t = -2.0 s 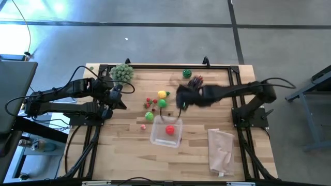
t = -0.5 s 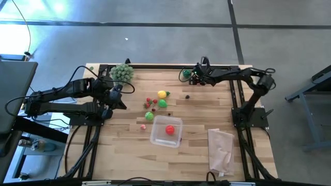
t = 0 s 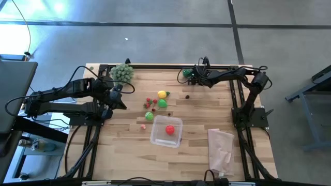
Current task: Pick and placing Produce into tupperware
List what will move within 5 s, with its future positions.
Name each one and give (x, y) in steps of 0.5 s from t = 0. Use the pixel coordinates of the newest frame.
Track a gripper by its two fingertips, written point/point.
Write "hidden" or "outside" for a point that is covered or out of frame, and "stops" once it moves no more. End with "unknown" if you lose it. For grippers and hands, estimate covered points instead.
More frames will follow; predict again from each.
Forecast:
robot's right gripper: (194, 79)/(202, 79) (195, 79)/(201, 79) (196, 79)/(200, 79) (196, 79)/(199, 79) (193, 77)/(196, 76) (184, 81)/(185, 77) (170, 107)/(171, 102) (164, 122)/(164, 118) (161, 127)/(162, 123) (163, 131)/(163, 126) (162, 131)/(162, 125)

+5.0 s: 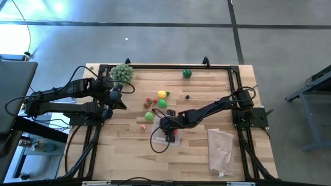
dark red cherry: (180, 139) (180, 139) (180, 139) (180, 139) (180, 139) (180, 139) (180, 139) (183, 139) (185, 138) stops
robot's right gripper: (162, 131)/(162, 125) (165, 124)/(165, 117) (187, 130)/(190, 124) (187, 142)/(189, 136) (188, 144)/(188, 138) (180, 143)/(181, 137) (179, 142)/(180, 137) (179, 141)/(180, 137) (181, 141)/(182, 137) (188, 140)/(189, 136) (188, 140)/(189, 135)

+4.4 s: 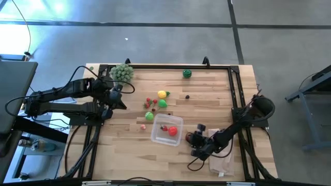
dark red cherry: (187, 138) (187, 138) (187, 138) (187, 138) (187, 138) (187, 138) (187, 138) (187, 138) (190, 134) (186, 126) (180, 120)
robot's right gripper: (188, 140)/(189, 136) (188, 140)/(189, 136) (187, 140)/(189, 135) (185, 140)/(187, 135) (185, 140)/(187, 135) (186, 138)/(187, 135) (186, 138)/(188, 135) (187, 137)/(187, 135) (188, 136)/(189, 134) (184, 128)/(185, 126) (170, 123)/(170, 121)

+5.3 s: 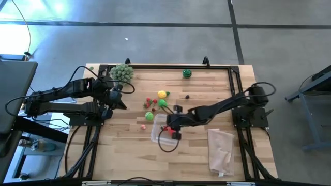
robot's right gripper: (167, 125)/(167, 123) (166, 124)/(166, 122) (166, 126)/(166, 123) (166, 127)/(166, 122) (174, 113)/(175, 108) (187, 101)/(189, 97) (190, 96)/(192, 92) (186, 100)/(188, 94) (184, 100)/(186, 94) (187, 101)/(188, 95) (187, 101)/(189, 97)

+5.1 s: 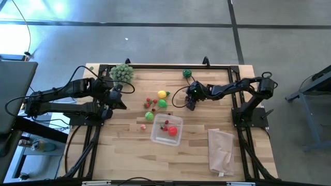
small dark berry: (187, 97) (187, 97) (187, 97) (184, 94) (170, 102) hidden hidden hidden hidden hidden (166, 125)
robot's right gripper: (187, 101)/(189, 97) (187, 100)/(188, 98) (186, 99)/(187, 96) (182, 94)/(183, 92) (169, 105)/(168, 101) (167, 124)/(167, 120) (168, 127)/(168, 123) (168, 127)/(168, 123) (168, 128)/(168, 123) (168, 114)/(168, 109) (180, 76)/(183, 73)

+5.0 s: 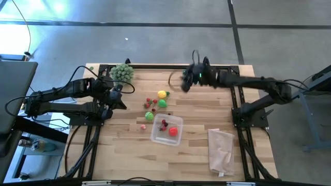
robot's right gripper: (180, 76)/(183, 73) (184, 67)/(187, 65) (184, 70)/(188, 69) (187, 70)/(191, 68) (185, 73)/(192, 71) (182, 74)/(192, 71) (181, 76)/(191, 73) stops

